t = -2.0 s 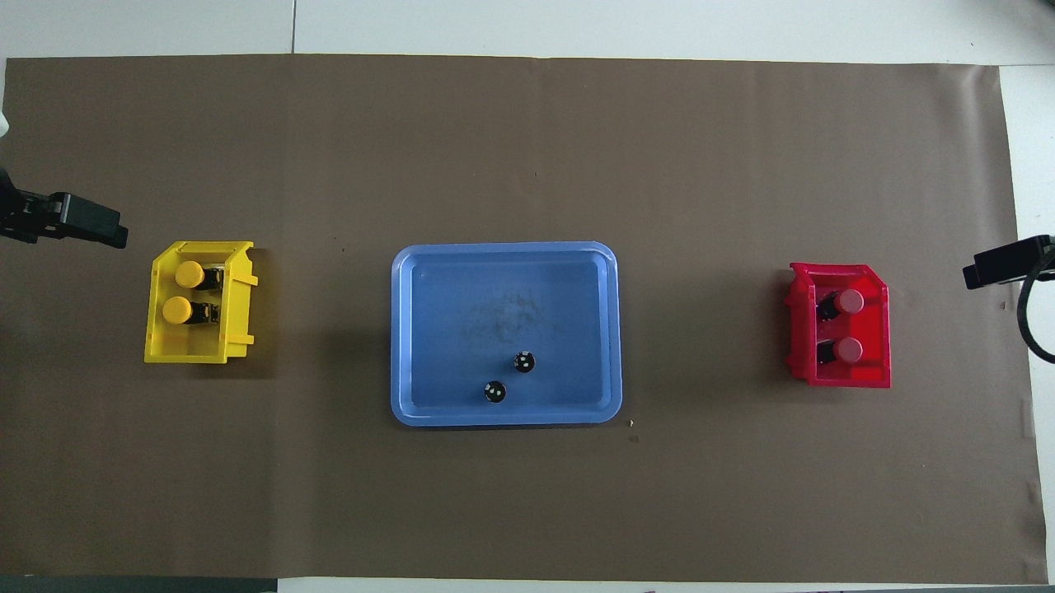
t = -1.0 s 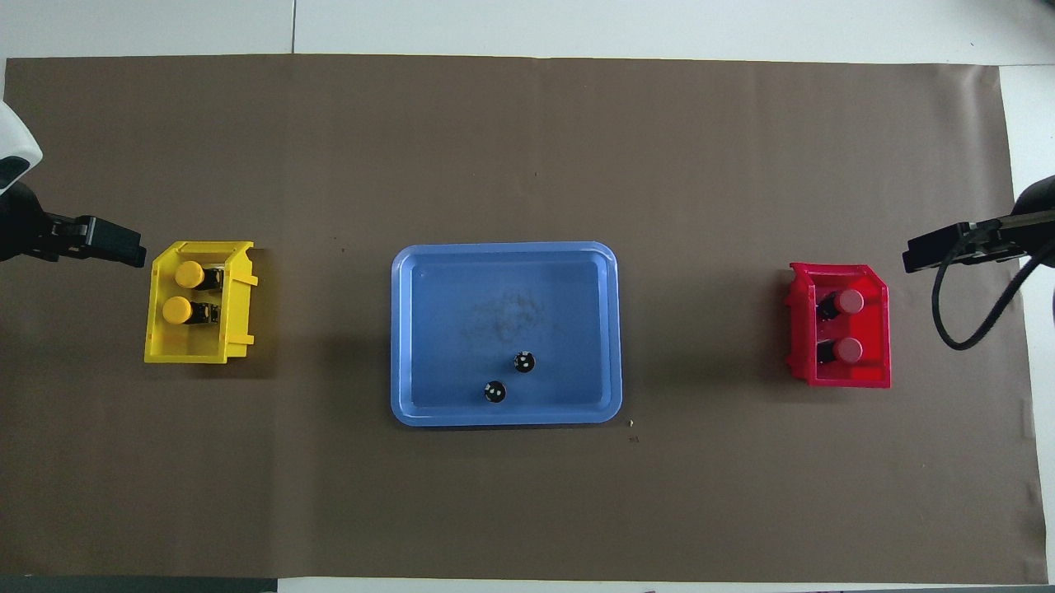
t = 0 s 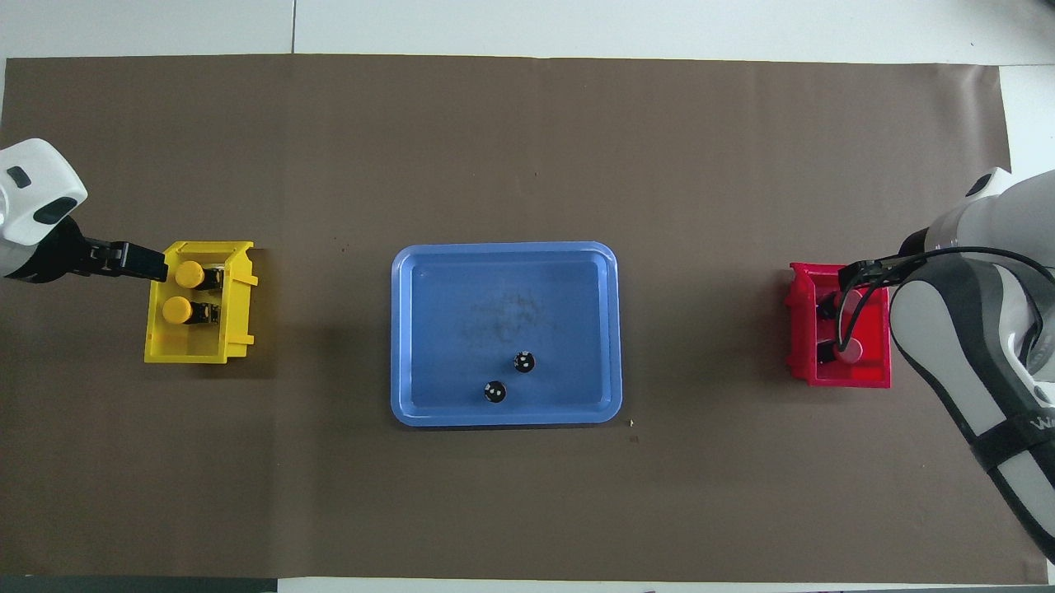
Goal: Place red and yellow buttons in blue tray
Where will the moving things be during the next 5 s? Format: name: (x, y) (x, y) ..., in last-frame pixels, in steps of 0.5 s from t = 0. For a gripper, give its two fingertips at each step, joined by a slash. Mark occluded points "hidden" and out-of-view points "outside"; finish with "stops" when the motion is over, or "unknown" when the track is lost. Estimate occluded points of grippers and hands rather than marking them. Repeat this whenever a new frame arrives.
red push button: (842, 303) (842, 303) (842, 303) (846, 293) (824, 257) (658, 232) hidden hidden hidden (547, 277) (547, 277)
yellow push button: (190, 311) (190, 311) (190, 311) (190, 311) (190, 311) (190, 311) (190, 311) (190, 312) (188, 313) (155, 308) (311, 282)
robot's left gripper: (158, 272)/(86, 267) (173, 282)/(120, 280) (191, 292)/(144, 290) (197, 297)/(150, 296) (201, 301)/(155, 300) (204, 305)/(157, 304) (207, 308)/(161, 307) (200, 309)/(173, 308) (200, 312)/(173, 312) (167, 302)/(135, 302) (316, 272)/(284, 274)
robot's right gripper: (892, 277)/(845, 283) (876, 281)/(837, 286) (866, 294)/(828, 300) (857, 299)/(831, 303) (865, 249)/(835, 255) (641, 236)/(610, 236) (561, 262)/(533, 261) (563, 276)/(537, 276) (576, 275)/(527, 274) (729, 211)/(667, 212) (895, 275)/(843, 283)

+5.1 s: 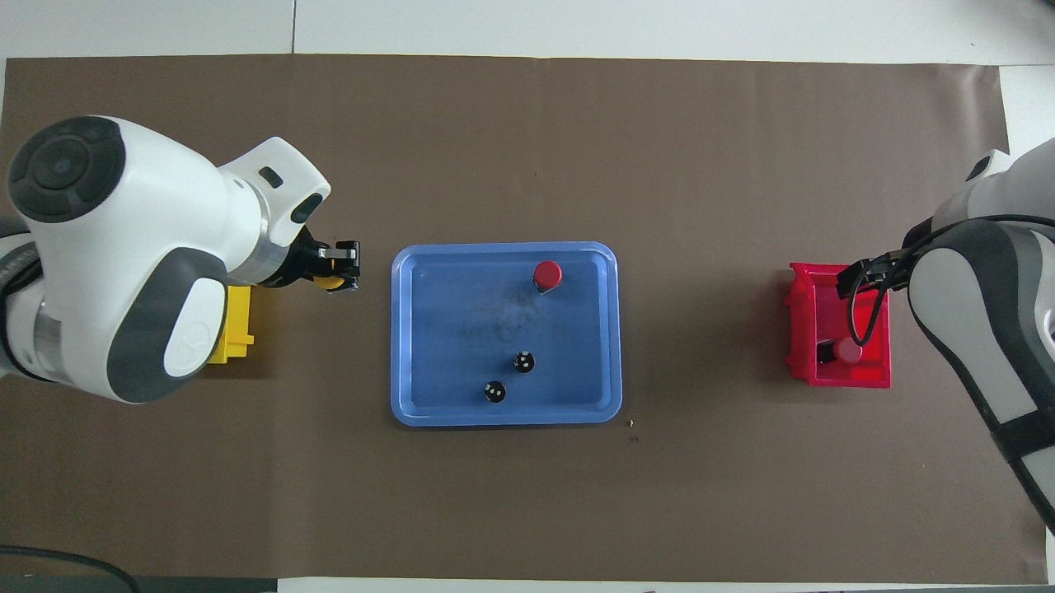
red push button: (841, 351) (841, 351) (841, 351) (841, 351) (841, 351) (841, 351) (842, 343) (817, 302) (687, 276) hidden hidden
yellow push button: (336, 278) (411, 263) (456, 279) (479, 284) stops
robot's left gripper: (345, 269)/(313, 271) (423, 255)/(396, 255) (470, 274)/(444, 273) (488, 278)/(462, 277) (490, 280)/(464, 279) (496, 280)/(458, 279) (479, 274)/(434, 275) (264, 254)/(210, 253) (196, 248)/(147, 244) stops
robot's right gripper: (894, 283)/(844, 291) (873, 316)/(829, 325) (864, 328)/(823, 337) (871, 336)/(831, 345) (867, 342)/(834, 350) (863, 347)/(833, 354) (863, 344)/(837, 350) (854, 286)/(824, 293) (679, 264)/(648, 267) (635, 274)/(607, 277) (611, 280)/(584, 282)

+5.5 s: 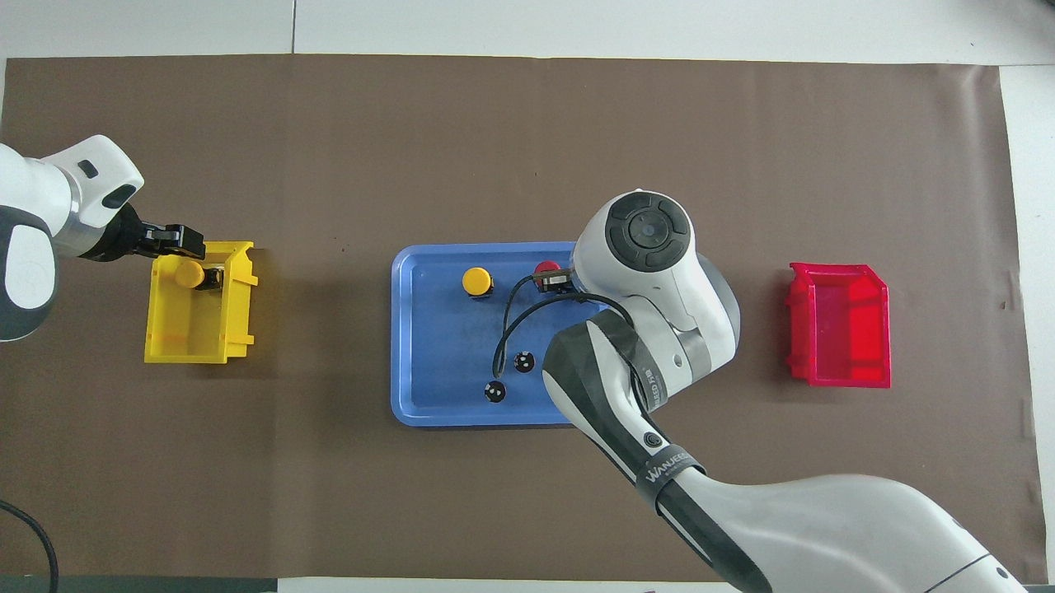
yellow push button: (198, 275) (198, 275) (198, 275) (198, 275) (198, 275) (212, 277) (285, 274) (397, 267) (420, 271) (428, 280) (430, 285)
robot's left gripper: (197, 249)/(153, 248) (189, 255)/(155, 254) (197, 257)/(155, 256) (208, 276)/(167, 275) (204, 275)/(179, 274) (188, 272)/(158, 270) (334, 279)/(302, 278) (406, 263)/(379, 263) (429, 268)/(403, 267) (437, 277)/(410, 275) (439, 283)/(414, 281)
robot's right gripper: (600, 286)/(573, 288) (605, 282)/(565, 285) (623, 272)/(577, 274) (693, 267)/(628, 267) (882, 260)/(790, 252) (1037, 269)/(941, 267) (1043, 279)/(948, 276) (1053, 281)/(958, 277) outside/(962, 278) (1050, 280)/(955, 279) (1048, 280)/(953, 279)

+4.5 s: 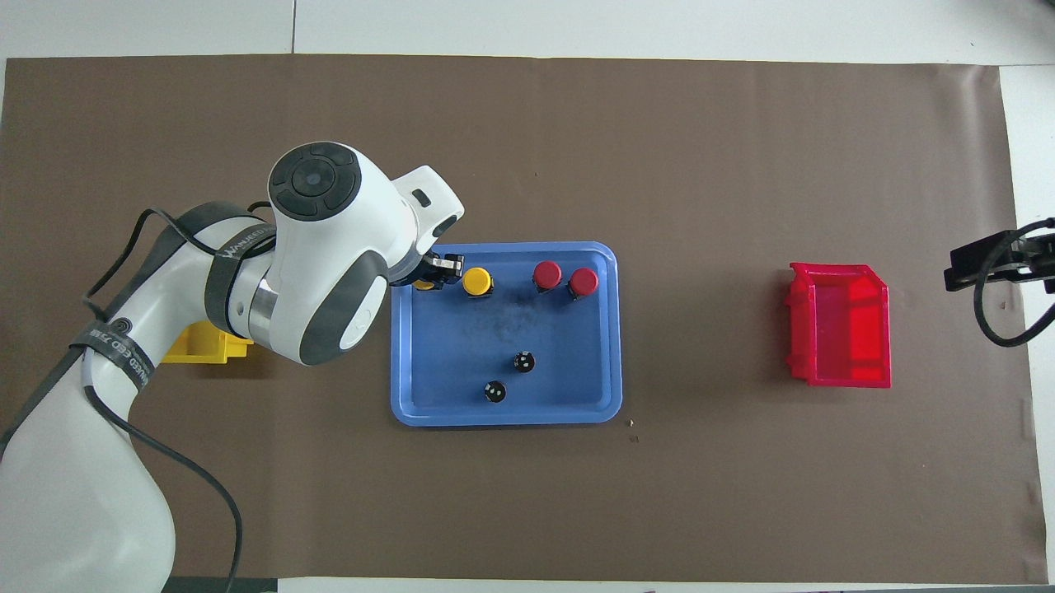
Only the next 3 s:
robot's left gripper: (437, 277)/(410, 275) (439, 283)/(414, 281) (448, 283)/(404, 280) (442, 285)/(394, 282) (331, 258)/(253, 264) (165, 213)/(83, 228) (138, 208)/(55, 226)

